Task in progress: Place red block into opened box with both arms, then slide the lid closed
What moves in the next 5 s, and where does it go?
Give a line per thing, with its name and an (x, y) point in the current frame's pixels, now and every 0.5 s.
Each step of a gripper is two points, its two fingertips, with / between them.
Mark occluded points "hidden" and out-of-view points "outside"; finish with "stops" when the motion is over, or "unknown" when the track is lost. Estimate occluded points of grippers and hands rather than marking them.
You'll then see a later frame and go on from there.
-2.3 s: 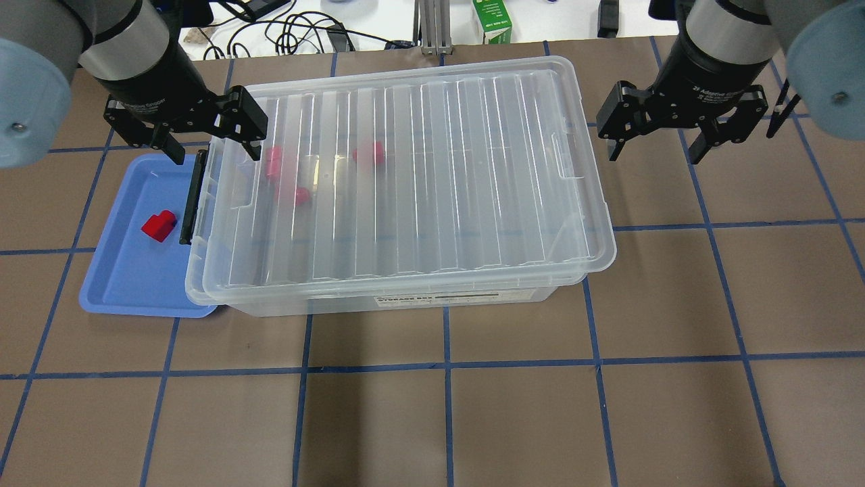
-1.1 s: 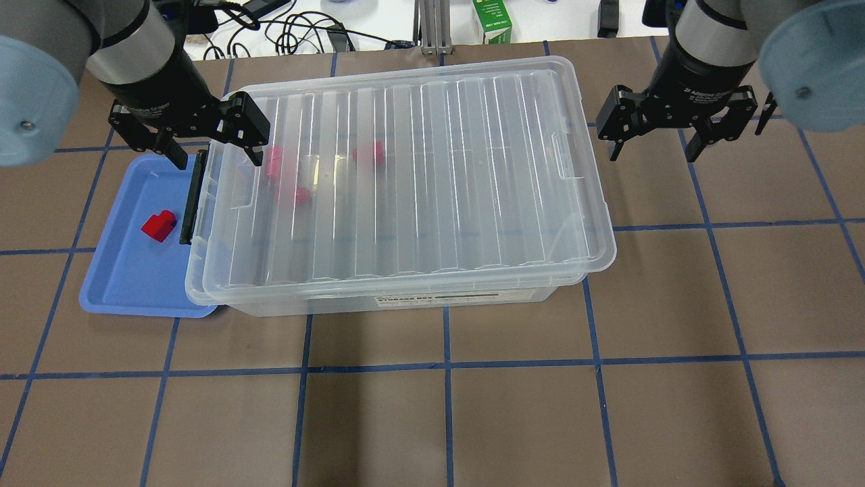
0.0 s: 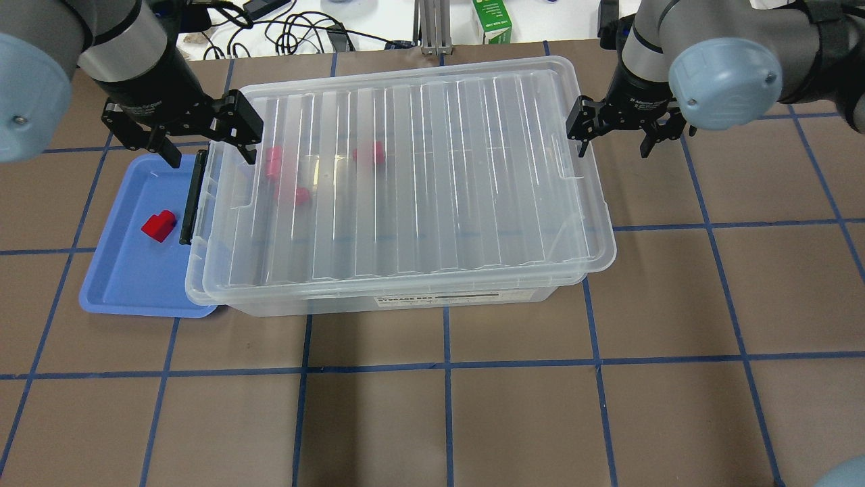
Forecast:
red block: (160, 226) (160, 226) (160, 226) (160, 226) (160, 226) (159, 226) (159, 225) (159, 225) (157, 224) (138, 200) (154, 188)
clear ribbed plastic lid: (403, 174) (406, 174) (410, 174) (413, 174) (434, 173) (455, 172) (474, 170) (493, 169) (513, 168) (525, 168) (526, 168)
robot's left gripper: (175, 162)/(242, 158) (110, 170)/(171, 172) (81, 183)/(130, 193) (91, 198)/(134, 210) (111, 212)/(151, 223) (126, 218)/(164, 228) (140, 223)/(176, 233) (152, 226)/(173, 232) (143, 219)/(157, 224) (126, 205)/(141, 210) (149, 174)/(167, 180)
robot's right gripper: (582, 153)/(640, 154) (580, 157)/(637, 158) (580, 159)/(636, 159) (588, 156)/(644, 154) (603, 152)/(660, 151) (628, 149)/(684, 148) (660, 148)/(717, 144) (683, 150)/(741, 145) (695, 151)/(752, 144) (700, 148)/(758, 141) (706, 133)/(768, 129)

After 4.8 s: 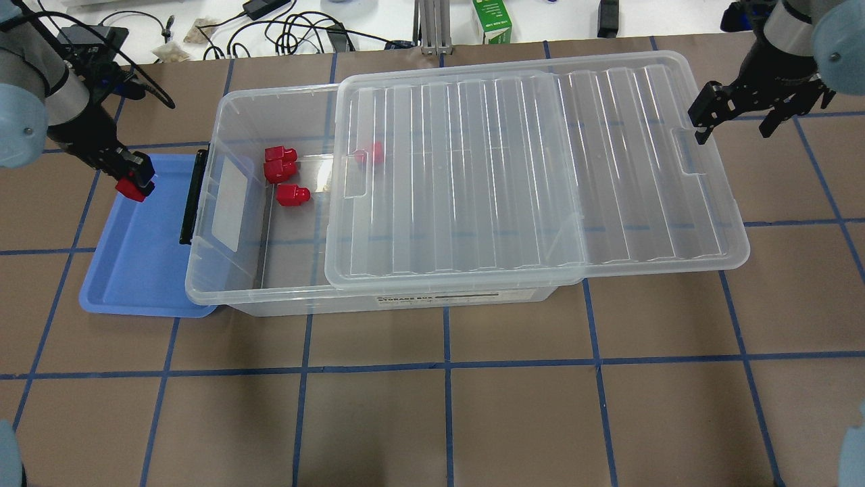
red block: (134, 185) (189, 194) (244, 202) (275, 217) (282, 235) (286, 247) (292, 256) stops
robot's left gripper: (131, 186)/(148, 192) (194, 167)/(214, 172) (245, 188)/(264, 190) (271, 221)/(289, 222) (276, 235)/(294, 236) (279, 247)/(296, 247) (282, 257)/(299, 257) (272, 254)/(306, 254) (256, 239)/(303, 239) (225, 208)/(280, 208) (198, 183)/(261, 183)
robot's right gripper: (701, 140)/(760, 133) (702, 126)/(768, 126) (693, 121)/(761, 126) (695, 120)/(764, 124) (696, 129)/(765, 134) (696, 124)/(767, 130) (676, 107)/(740, 113) (683, 95)/(750, 100) (689, 98)/(756, 102) (704, 103)/(775, 104) (717, 123)/(793, 124)

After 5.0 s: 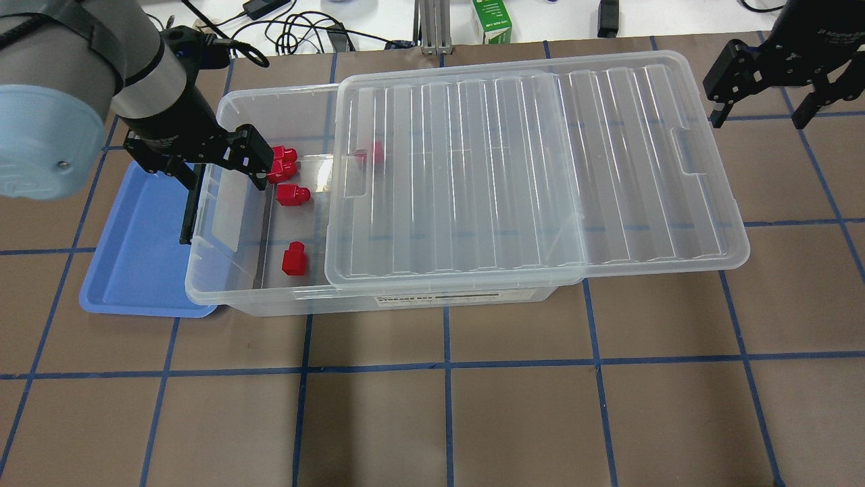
clear ribbed plastic lid: (526, 168) (526, 168) (526, 168) (526, 168) (526, 168) (524, 168) (490, 171) (467, 172) (435, 173) (419, 175) (404, 176)
robot's left gripper: (199, 185)/(262, 184) (194, 168)/(259, 168) stops
robot's right gripper: (716, 121)/(792, 122) (734, 146)/(808, 144) (766, 151)/(833, 149) (753, 151)/(816, 149) (737, 155)/(797, 152) (714, 155)/(771, 151) (682, 152)/(740, 149) (653, 151)/(711, 149) (630, 152)/(688, 152) (610, 154)/(668, 156) (599, 156)/(656, 157)

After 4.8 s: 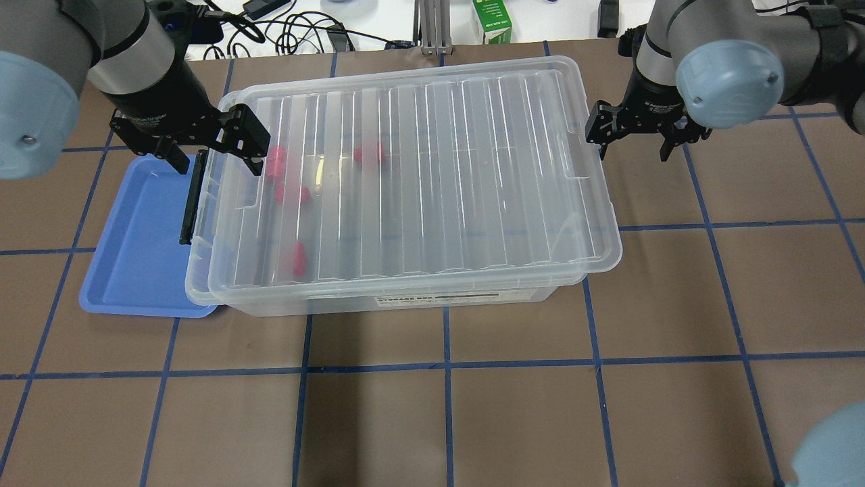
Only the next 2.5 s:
robot's right gripper: (602, 156)/(659, 157) (594, 157)/(652, 158) (596, 149)/(655, 149) (604, 143)/(672, 143) (604, 167)/(675, 166) (610, 165)/(685, 164)

